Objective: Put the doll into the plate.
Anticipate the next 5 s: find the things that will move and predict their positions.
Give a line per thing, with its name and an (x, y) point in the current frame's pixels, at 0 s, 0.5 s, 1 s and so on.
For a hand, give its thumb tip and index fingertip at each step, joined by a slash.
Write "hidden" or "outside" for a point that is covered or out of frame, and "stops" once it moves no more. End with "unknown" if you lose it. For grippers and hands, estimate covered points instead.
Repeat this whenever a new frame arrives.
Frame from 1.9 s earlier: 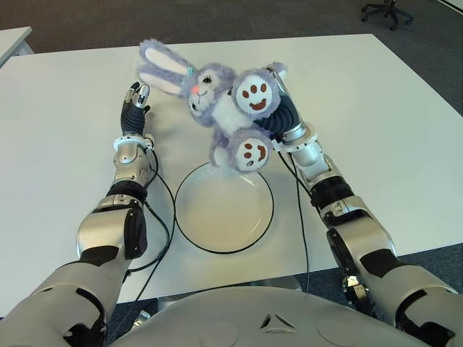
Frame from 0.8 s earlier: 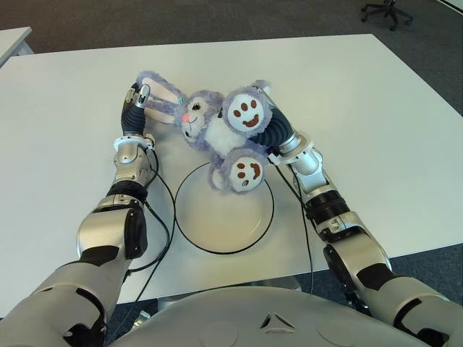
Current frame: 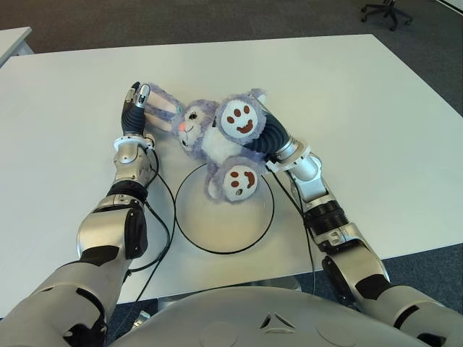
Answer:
purple plush rabbit doll: (213, 142) (212, 144) (210, 145) (209, 147) (207, 149) (206, 151) (206, 152) (205, 154) stops
right robot hand: (228, 145)/(215, 123) (226, 147)/(213, 126) (223, 150)/(209, 129) (221, 153)/(206, 132) (219, 156)/(204, 137) (218, 160)/(202, 141) (216, 163)/(200, 145) (215, 166)/(199, 147) (215, 168)/(198, 148) (214, 170)/(196, 150) (211, 172)/(195, 153)

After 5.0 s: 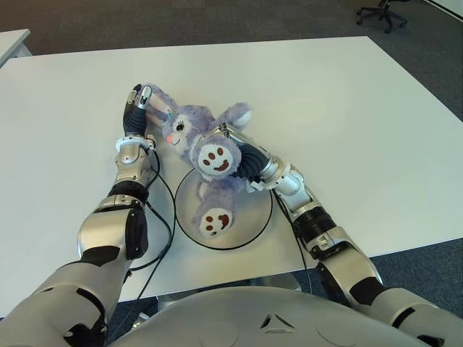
right robot hand: (211, 172)/(195, 153) (209, 177)/(192, 158) (205, 185)/(187, 166) (205, 187)/(186, 167) (205, 186)/(186, 167) (205, 185)/(186, 166) (205, 186)/(186, 166) (205, 188)/(186, 167) (204, 189)/(185, 168) (204, 189)/(185, 167) (202, 191)/(181, 163)

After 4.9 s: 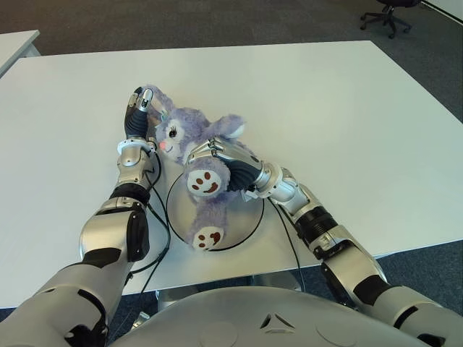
right robot hand: (203, 189)/(184, 166) (198, 198)/(172, 153) (195, 204)/(165, 145) (197, 204)/(166, 144) (198, 205)/(167, 143) (203, 206)/(169, 143) (217, 208)/(182, 135) (227, 206)/(198, 126) (231, 200)/(209, 117) (233, 194)/(217, 109) (234, 190)/(222, 102)

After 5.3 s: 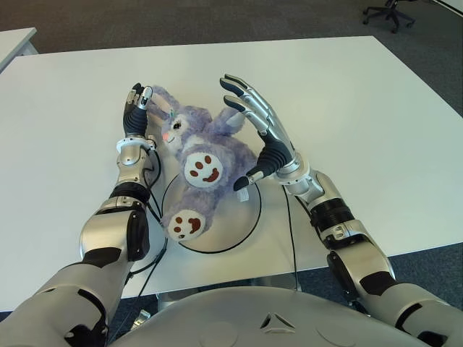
right robot hand: (234, 188)/(224, 99) (237, 178)/(234, 86) (241, 172)/(242, 78) (247, 164)/(249, 67) (257, 145)/(259, 50) (265, 123)/(274, 30) (267, 100)/(283, 4) (268, 86)/(288, 4) (263, 78)/(294, 10) (262, 72)/(296, 14) (259, 69)/(292, 20)

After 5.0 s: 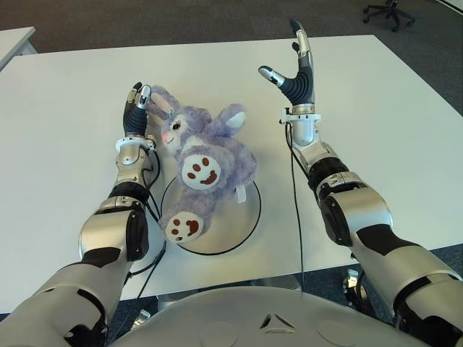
right robot hand: (259, 69)/(292, 20) (262, 73)/(290, 37) (263, 75)/(289, 48) (262, 75)/(290, 47) (261, 76)/(288, 49) (263, 77)/(287, 59) (260, 80)/(286, 60) (260, 81)/(285, 65) (260, 82)/(285, 68) (260, 84)/(284, 71) (260, 85)/(283, 73)

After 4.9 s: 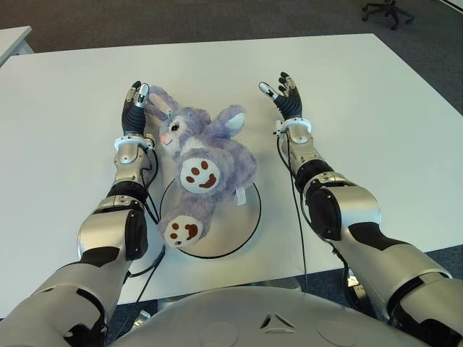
right robot hand: (260, 85)/(283, 72) (260, 87)/(283, 76) (261, 90)/(283, 80) (261, 92)/(284, 80) (260, 94)/(284, 81) (260, 95)/(284, 81) (259, 97)/(283, 82) (259, 97)/(282, 82) (257, 97)/(281, 82) (254, 101)/(279, 82) (252, 101)/(279, 82)

